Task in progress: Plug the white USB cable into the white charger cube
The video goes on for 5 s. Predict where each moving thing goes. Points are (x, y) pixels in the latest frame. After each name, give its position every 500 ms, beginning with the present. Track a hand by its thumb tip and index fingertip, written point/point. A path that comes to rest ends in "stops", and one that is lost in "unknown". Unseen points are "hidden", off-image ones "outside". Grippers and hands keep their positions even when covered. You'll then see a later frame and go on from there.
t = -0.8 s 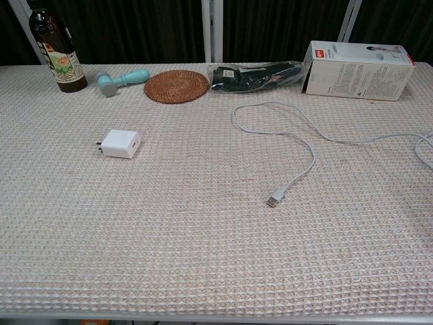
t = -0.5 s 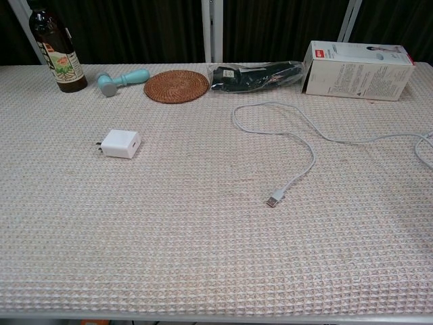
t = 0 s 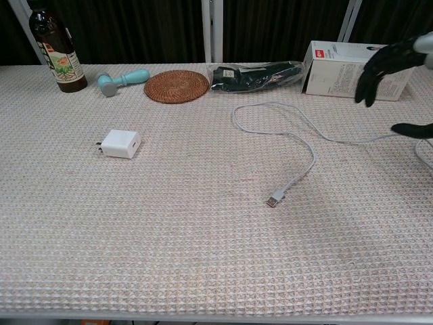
white USB cable: (323, 139) (323, 139) (323, 139) (323, 139) (323, 139) (323, 138) (330, 129) (342, 119) (347, 119) (350, 120) (351, 121)
left robot hand: outside outside outside outside outside outside outside (83, 145)/(108, 108) (101, 151)/(120, 121) (118, 155)/(127, 130) (120, 154)/(122, 130)
right robot hand: (392, 128)/(369, 105) (298, 186)/(275, 175) (291, 196)/(271, 186) (287, 199)/(273, 193) (285, 199)/(273, 195) (283, 193)/(272, 188) (307, 137)/(296, 130) (343, 86)/(334, 77) (354, 83)/(345, 74) (358, 87)/(349, 78) (362, 88)/(354, 79)

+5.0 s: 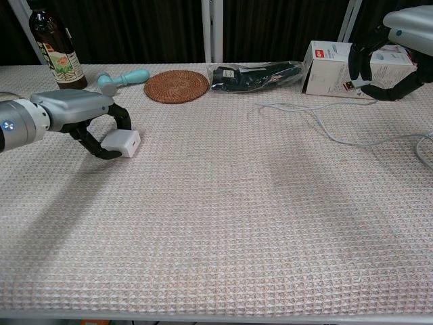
white USB cable: (351, 121) (344, 121) (324, 122) (307, 120) (300, 118) (299, 118) (298, 118) (298, 120) (297, 120) (287, 130) (282, 133)
white charger cube: (120, 143) (117, 133) (118, 107) (133, 90) (150, 84) (154, 83) (156, 84) (160, 86) (161, 88) (122, 117) (112, 127)
left robot hand: (120, 154)/(122, 130) (118, 144)/(116, 121) (124, 118)/(112, 94) (141, 101)/(124, 76) (158, 95)/(140, 70) (163, 94)/(144, 69) (165, 96)/(145, 70) (168, 97)/(149, 70) (169, 98)/(150, 71) (124, 129)/(121, 102) (57, 121)/(69, 79)
right robot hand: (362, 88)/(354, 79) (349, 92)/(340, 83) (271, 88)/(263, 79) (212, 85)/(207, 77) (190, 84)/(186, 76) (187, 85)/(183, 77) (186, 85)/(182, 78) (184, 88)/(180, 81) (191, 99)/(181, 80) (263, 102)/(242, 41) (379, 89)/(361, 23)

